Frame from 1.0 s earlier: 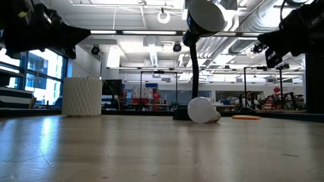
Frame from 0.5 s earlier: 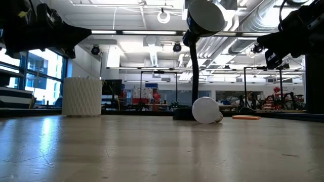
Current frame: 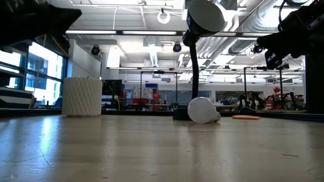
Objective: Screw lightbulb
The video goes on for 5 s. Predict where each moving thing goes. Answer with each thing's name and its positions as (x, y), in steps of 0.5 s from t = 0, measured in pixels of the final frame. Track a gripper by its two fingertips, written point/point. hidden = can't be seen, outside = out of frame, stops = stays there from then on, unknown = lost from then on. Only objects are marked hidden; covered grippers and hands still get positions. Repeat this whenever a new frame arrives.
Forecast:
robot's left gripper: (84, 14)/(84, 14) (89, 51)/(89, 51) (88, 49)/(88, 49) (88, 49)/(88, 49) (88, 49)/(88, 49) (88, 49)/(88, 49) (88, 49)/(88, 49) (88, 48)/(88, 48) (88, 49)/(88, 49) (85, 43)/(85, 43) (85, 43)/(85, 43)
robot's right gripper: (257, 41)/(257, 41) (257, 41)/(257, 41) (257, 41)/(257, 41) (263, 36)/(263, 36) (260, 41)/(260, 41) stops

